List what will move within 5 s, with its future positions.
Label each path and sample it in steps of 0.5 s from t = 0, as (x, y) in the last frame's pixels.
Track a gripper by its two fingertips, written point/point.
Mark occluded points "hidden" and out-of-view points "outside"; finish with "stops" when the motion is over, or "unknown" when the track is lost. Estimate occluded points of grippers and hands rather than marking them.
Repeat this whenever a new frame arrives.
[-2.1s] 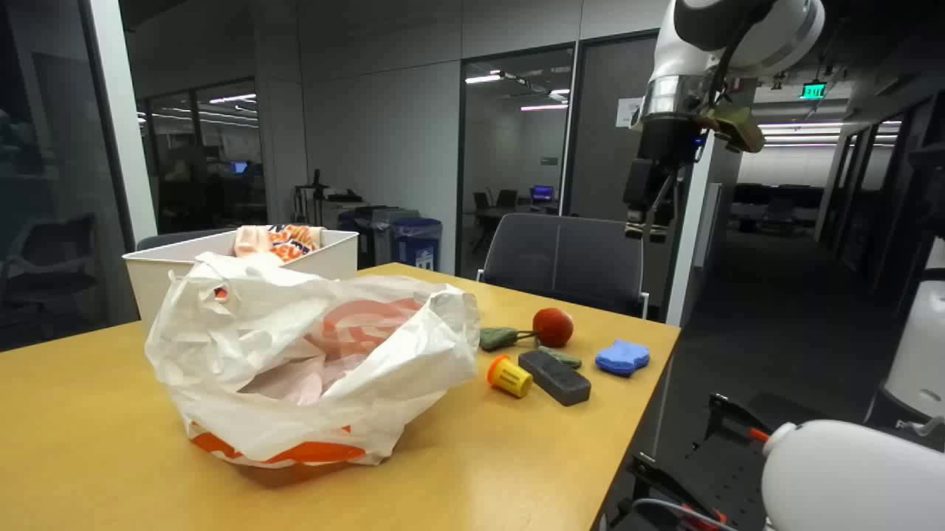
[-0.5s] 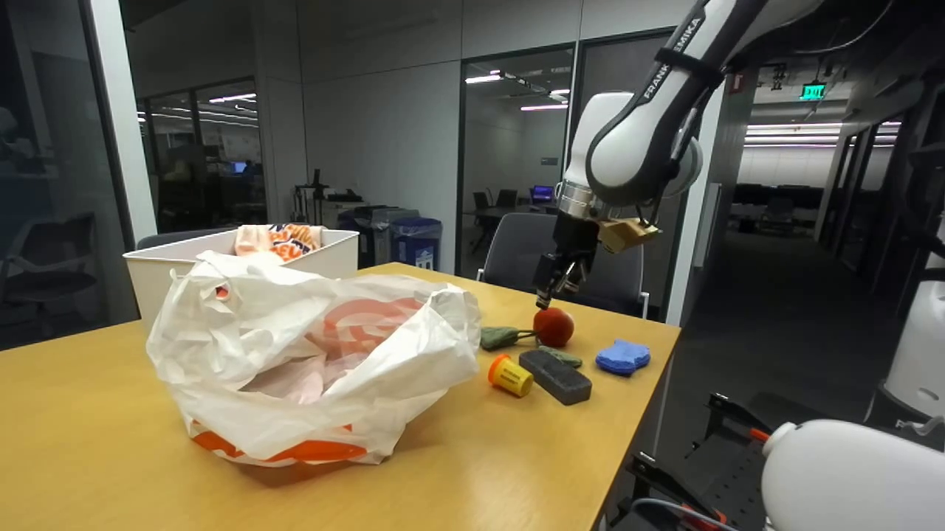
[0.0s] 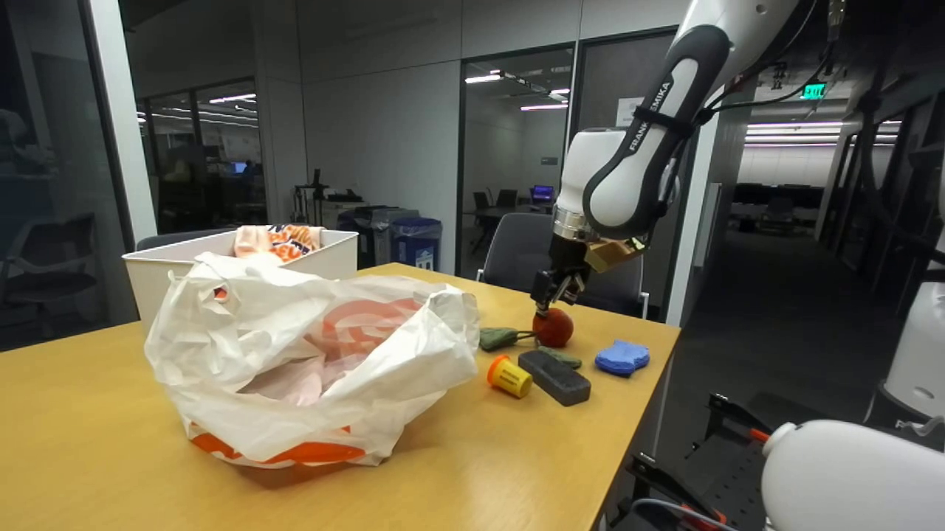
red plush radish with green leaves: (536, 335) (533, 336) (507, 293) (480, 247) (446, 210) (372, 243) (353, 366) (341, 340) (337, 331) (344, 341) (345, 342)
gripper: (567, 303)/(542, 317) (554, 325)/(538, 333) (540, 315)/(534, 318) (518, 230)/(513, 234) (466, 174)/(460, 178) (403, 193)/(397, 198) (376, 298)/(373, 308) (324, 242)/(320, 253) (383, 307)/(376, 327) (398, 275)/(376, 307) (416, 212)/(383, 225)

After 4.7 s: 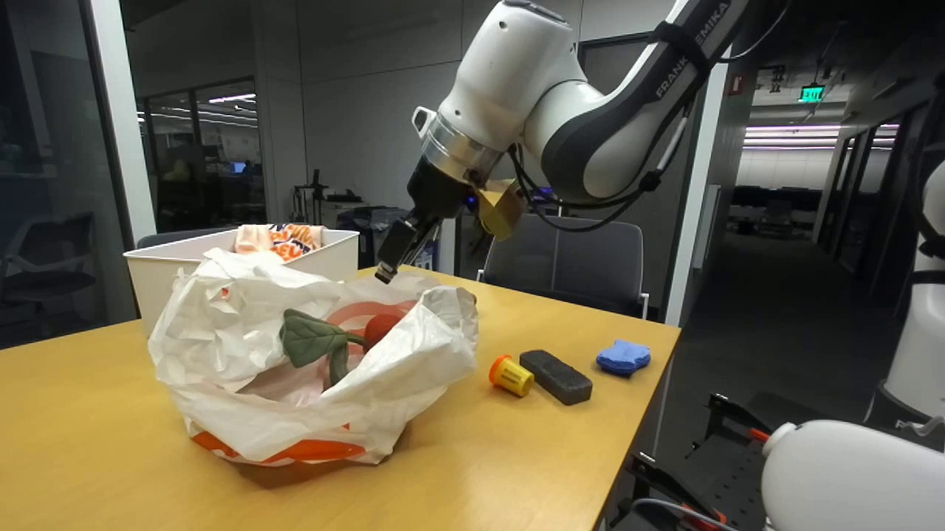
brown plush moose: (449, 302) (449, 302) (449, 302) (449, 302) (449, 302) (449, 302) (448, 296) (447, 278) (446, 212) (424, 189) (381, 245)
gripper: (408, 254)/(383, 280) (442, 200)/(406, 204) (493, 238)/(458, 241) (482, 273)/(446, 277) (478, 299)/(444, 303) (468, 320)/(443, 323) (453, 323)/(448, 324) (455, 281)/(450, 282) (467, 204)/(462, 205) (444, 193)/(439, 194) (408, 237)/(405, 240)

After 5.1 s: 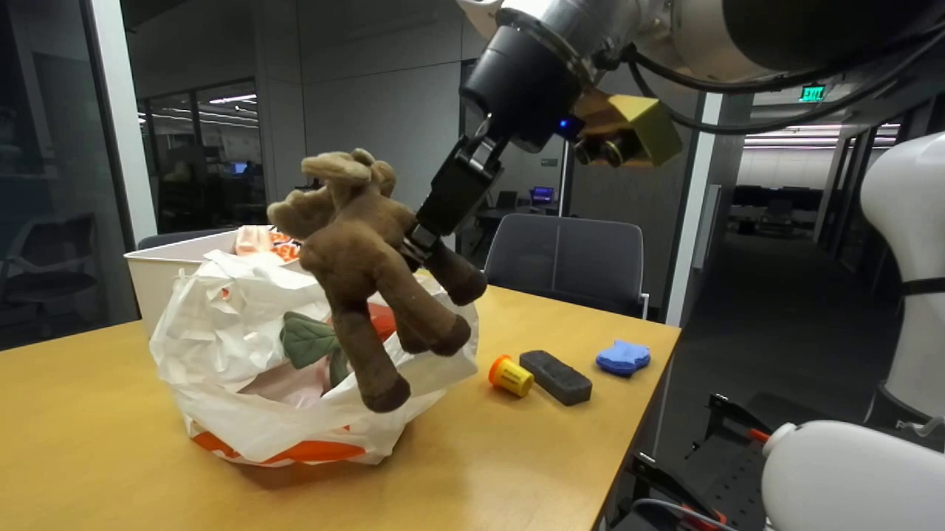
brown plush moose: (374, 268) (325, 295) (330, 247) (350, 306) (350, 340) stops
gripper: (404, 258)/(402, 263) (355, 283)/(351, 290) (348, 231)/(343, 236) (382, 306)/(378, 311) (393, 340)/(383, 356) (387, 271)/(360, 297) (474, 219)/(442, 233) (564, 292)/(527, 305) (568, 325)/(528, 334) (578, 335)/(541, 343) (580, 336)/(544, 343)

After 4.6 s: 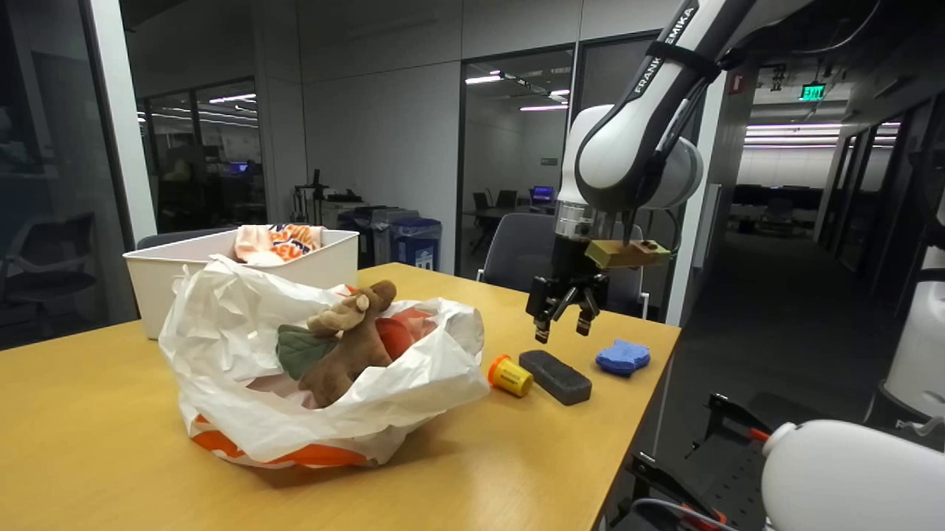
dark grey foam block: (554, 376) (554, 376) (554, 376) (548, 363) (530, 323) (511, 282) (470, 254) (406, 249) (391, 270) (384, 294) (394, 320)
gripper: (580, 333)/(543, 341) (579, 338)/(543, 345) (576, 353)/(541, 361) (573, 370)/(540, 380) (565, 379)/(545, 386) (535, 307)/(518, 316) (480, 248)/(463, 261) (410, 253)/(394, 277) (390, 265)/(381, 292) (394, 282)/(382, 318) (399, 267)/(379, 300)

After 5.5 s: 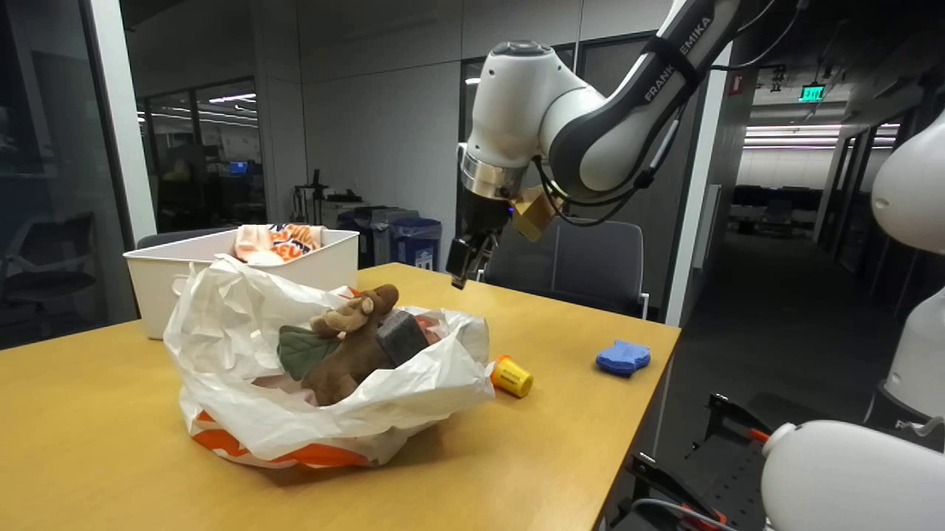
yellow tub with orange lid: (509, 376) (509, 376) (509, 376) (509, 376) (505, 382) (503, 382) (503, 382) (495, 360) (480, 292) (437, 247) (380, 274)
gripper: (482, 260)/(459, 286) (542, 324)/(515, 347) (534, 347)/(504, 364) (530, 359)/(503, 375) (524, 375)/(509, 387) (527, 373)/(508, 389) (520, 379)/(500, 399) (502, 380)/(492, 391) (499, 291)/(489, 300) (443, 253)/(431, 262) (389, 283)/(380, 298)

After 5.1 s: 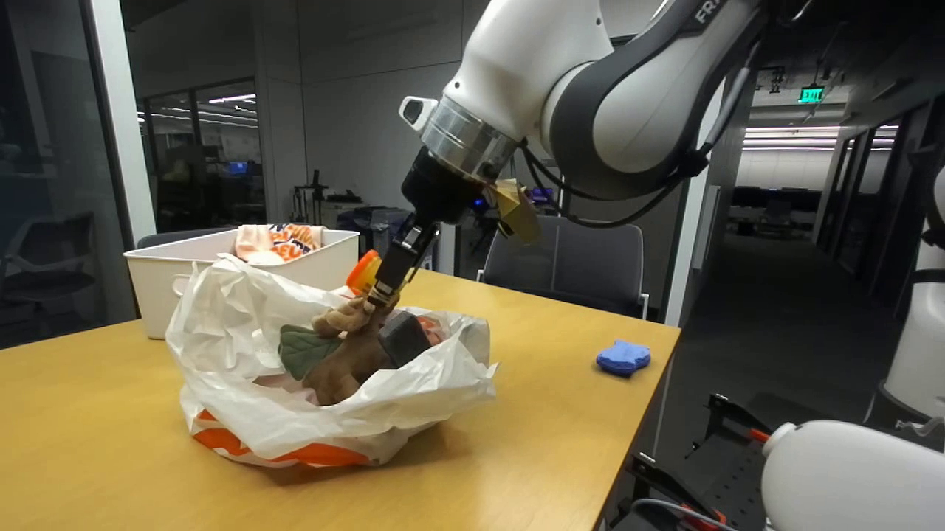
dark grey foam block: (403, 345) (403, 348) (402, 353) hidden (430, 373) stops
yellow tub with orange lid: (372, 277) (341, 328) (344, 374) (385, 382) (396, 389) stops
gripper: (386, 287)/(376, 302) (354, 332)/(343, 352) (360, 311)/(334, 344) (465, 265)/(435, 280) (578, 297)/(546, 307) (613, 327)/(574, 337) (627, 337)/(586, 350) (635, 351)/(596, 368) (623, 356)/(599, 368) (610, 356)/(595, 363) (591, 344)/(584, 347)

